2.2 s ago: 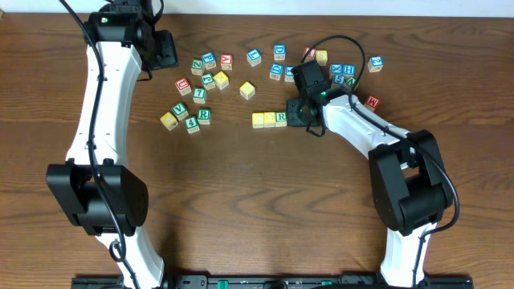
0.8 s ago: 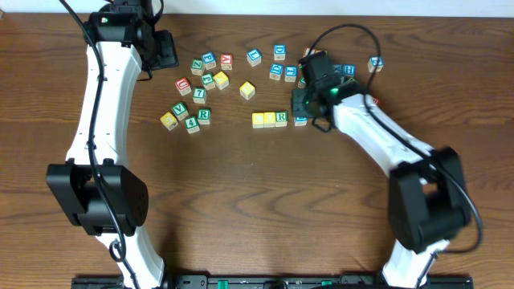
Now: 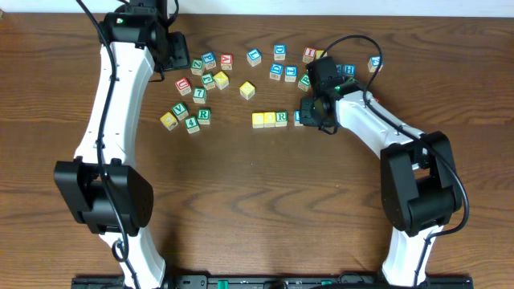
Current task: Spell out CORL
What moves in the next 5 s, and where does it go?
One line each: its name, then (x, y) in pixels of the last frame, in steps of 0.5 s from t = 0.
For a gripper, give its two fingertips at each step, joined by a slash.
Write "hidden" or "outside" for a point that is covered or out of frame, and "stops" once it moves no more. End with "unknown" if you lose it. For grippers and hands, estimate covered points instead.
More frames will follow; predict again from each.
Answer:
robot's left gripper: (155, 63)/(181, 59) (156, 65)/(181, 60) (156, 65)/(181, 60) (156, 65)/(181, 60) (157, 65)/(182, 60) (162, 65)/(188, 61) (204, 82)/(212, 81) (224, 100)/(225, 100) (233, 108)/(234, 108) (239, 116)/(240, 116) (245, 118)/(246, 118)
robot's right gripper: (309, 117)/(315, 117) (307, 115)/(313, 116) (309, 115)/(315, 116) (305, 115)/(311, 115) (301, 114)/(306, 114) (299, 114)/(307, 114) (311, 115)/(320, 116) stops

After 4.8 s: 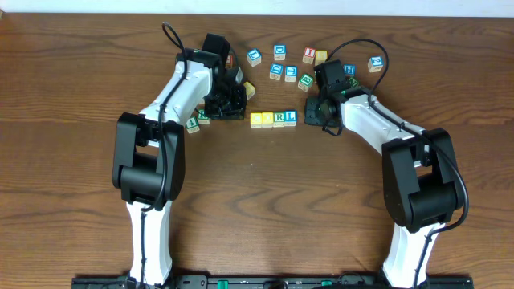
green R block: (279, 120) (279, 120) (279, 120) (281, 120) (285, 120) (288, 120) stops
robot's left gripper: (242, 117)/(243, 117) (250, 118)/(251, 118) (251, 116)/(252, 116) (252, 117)/(253, 117) (256, 114)/(257, 114) (262, 116)/(264, 116) (246, 105)/(247, 105) (227, 90)/(229, 90) (217, 90)/(218, 90) stops
robot's right gripper: (312, 115)/(320, 116) (312, 115)/(320, 116) (312, 115)/(320, 116) (312, 115)/(320, 116) (312, 115)/(320, 116) (312, 115)/(320, 116) (311, 114)/(319, 115) (309, 94)/(317, 95) (293, 95)/(300, 95) (290, 103)/(297, 103) (289, 106)/(296, 107)

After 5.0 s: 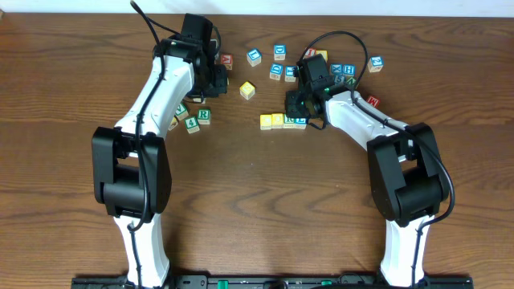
robot's left gripper: (215, 90)/(216, 90) (215, 90)/(216, 90) (215, 91)/(216, 91) (215, 91)/(216, 91) (215, 91)/(216, 91) (215, 91)/(216, 91) (215, 91)/(216, 91) (206, 87)/(207, 87) stops
robot's right gripper: (289, 106)/(296, 107) (292, 100)/(300, 100) (312, 108)/(320, 109) (311, 113)/(317, 114) (309, 114)/(315, 114) (306, 112)/(312, 113) (304, 108)/(312, 108) (284, 84)/(289, 83) (270, 91)/(270, 91) (268, 101)/(268, 101) (269, 106)/(269, 106)

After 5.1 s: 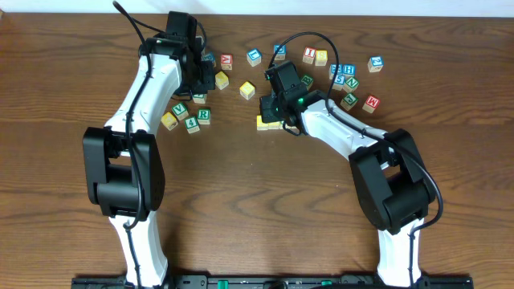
robot's left gripper: (204, 87)/(205, 87) (204, 87)/(205, 87) (204, 87)/(205, 87) (205, 88)/(206, 88) (223, 95)/(224, 95) (231, 100)/(233, 100) (237, 107)/(238, 107) (242, 110)/(243, 110) (247, 115)/(248, 115) (253, 122)/(254, 122) (255, 123)/(256, 122)
robot's right gripper: (269, 107)/(269, 107) (270, 109)/(270, 109) (270, 109)/(270, 109) (283, 99)/(283, 99) (310, 105)/(310, 105) (305, 114)/(305, 114) (308, 117)/(308, 117) stops

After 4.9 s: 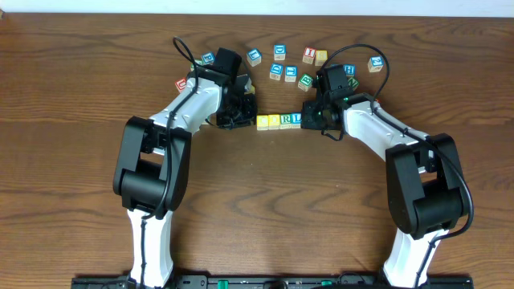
robot's left gripper: (254, 123)/(255, 122) (258, 121)/(260, 121) (259, 119)/(260, 119) (259, 119)/(260, 119) (257, 119)/(259, 119) (254, 118)/(255, 118) (223, 108)/(224, 108) (178, 48)/(188, 47) (154, 54)/(195, 47) stops
robot's right gripper: (308, 118)/(308, 118) (307, 119)/(307, 119) (307, 120)/(307, 120) (307, 119)/(307, 119) (307, 119)/(307, 119) (308, 119)/(308, 119) (326, 117)/(326, 117) (346, 97)/(359, 98) (361, 98)/(408, 100) (367, 105)/(416, 107) (378, 108)/(429, 106)

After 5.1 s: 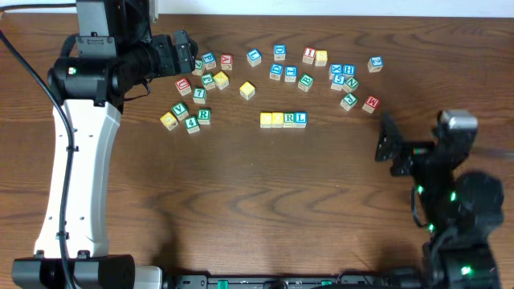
robot's left gripper: (154, 54)/(195, 47) (154, 54)/(195, 47) (154, 54)/(195, 47) (154, 54)/(195, 47) (154, 53)/(194, 47) (145, 63)/(190, 70) (137, 139)/(180, 142) (138, 166)/(180, 167) (131, 164)/(175, 164) stops
robot's right gripper: (381, 114)/(432, 112) (369, 156)/(415, 150) (359, 167)/(401, 161) stops

